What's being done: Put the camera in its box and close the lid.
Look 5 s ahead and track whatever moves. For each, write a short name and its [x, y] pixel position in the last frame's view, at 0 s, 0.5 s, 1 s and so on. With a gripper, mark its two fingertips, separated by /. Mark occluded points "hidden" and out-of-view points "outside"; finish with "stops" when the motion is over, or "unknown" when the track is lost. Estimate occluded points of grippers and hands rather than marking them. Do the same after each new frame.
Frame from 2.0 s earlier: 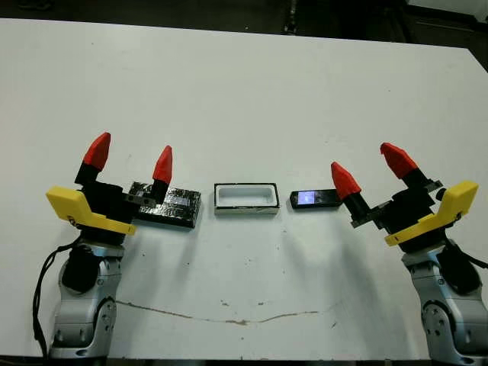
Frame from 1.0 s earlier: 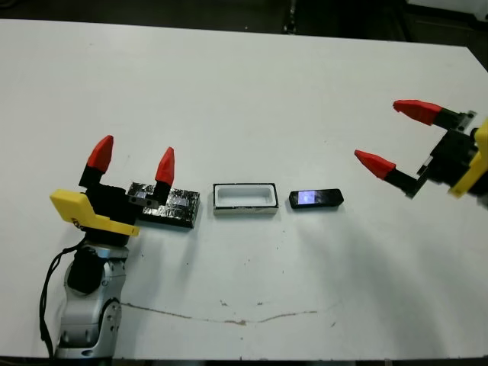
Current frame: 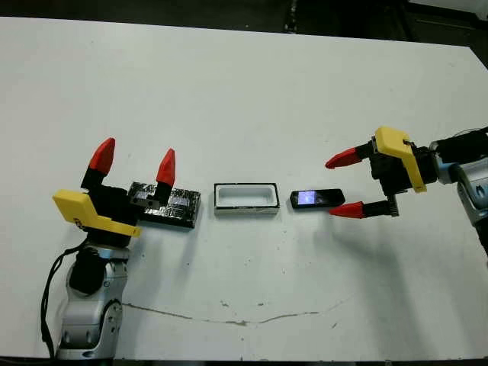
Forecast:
small black camera: [317, 199] [317, 199] [317, 199] [322, 208] [317, 168] [300, 160] [274, 172] [255, 178] [247, 188] stops
right gripper: [329, 212]/[326, 165] [319, 226]/[315, 183] [316, 220]/[314, 188] [324, 219]/[322, 199] [317, 180]/[320, 161] [300, 171]/[302, 153] [276, 182]/[275, 163] [258, 188]/[255, 169] [252, 197]/[249, 178] stops

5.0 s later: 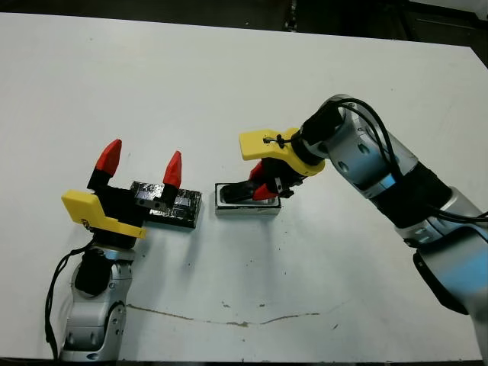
right gripper: [252, 199]/[249, 181] [254, 202]/[249, 183] [249, 203]/[246, 184] [246, 204]/[244, 183] [243, 205]/[240, 181] [240, 201]/[229, 162] [255, 164]/[251, 109] [273, 139]/[299, 96] [269, 151]/[286, 123] [265, 163]/[273, 150] [266, 175]/[268, 171]

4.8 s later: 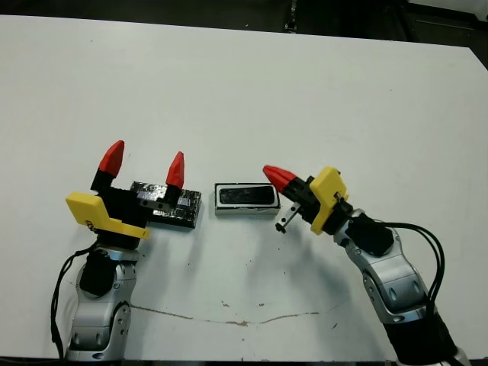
left gripper: [123, 140]/[181, 152] [122, 141]/[181, 152] [120, 139]/[180, 151] [111, 119]/[173, 141] [139, 104]/[168, 154] [172, 123]/[168, 184] [181, 151]/[168, 208] [183, 170]/[168, 223] [177, 181]/[163, 229] [170, 185]/[158, 229] [164, 185]/[154, 223]
right gripper: [263, 170]/[265, 166] [270, 181]/[272, 177] [293, 182]/[295, 178] [367, 153]/[371, 150] [367, 161]/[371, 158] [360, 166]/[364, 163] [356, 169]/[361, 166] [355, 170]/[359, 167] [354, 171]/[358, 168] stops

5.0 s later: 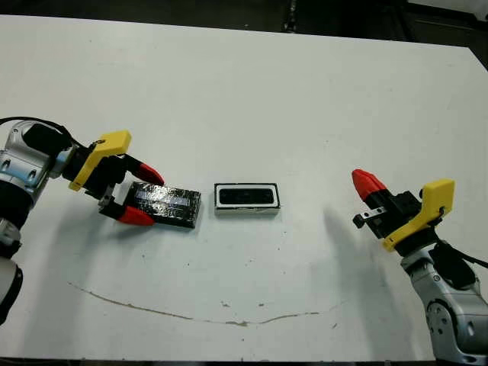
glossy black box lid: [162, 205] [164, 196] [165, 177] [195, 175] [220, 185] [227, 188] [234, 187] [240, 187] [242, 188] [248, 191] [254, 194]
left gripper: [164, 185]/[154, 223] [151, 179]/[152, 212] [148, 165]/[156, 195] [178, 165]/[185, 195] [204, 175]/[209, 204] [211, 178]/[217, 208] [218, 178]/[224, 207] [223, 178]/[229, 208] [226, 179]/[232, 210] [234, 181]/[239, 212] [242, 182]/[247, 214]

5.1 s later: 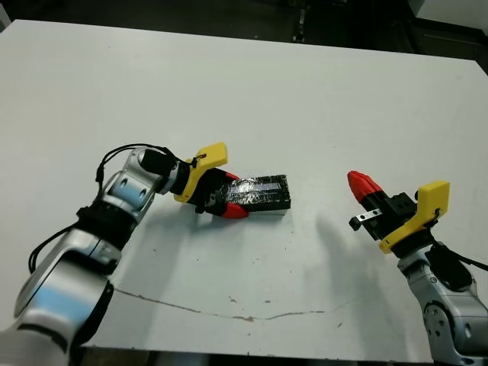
glossy black box lid: [255, 194] [254, 195] [250, 196] [246, 196] stops
left gripper: [243, 182]/[249, 214] [245, 182]/[249, 217] [245, 180]/[249, 221] [245, 179]/[249, 226] [214, 177]/[219, 222] [186, 160]/[195, 200] [215, 126]/[234, 148] [247, 130]/[261, 139] [262, 162]/[268, 165] [249, 164]/[253, 166] [225, 147]/[229, 149]

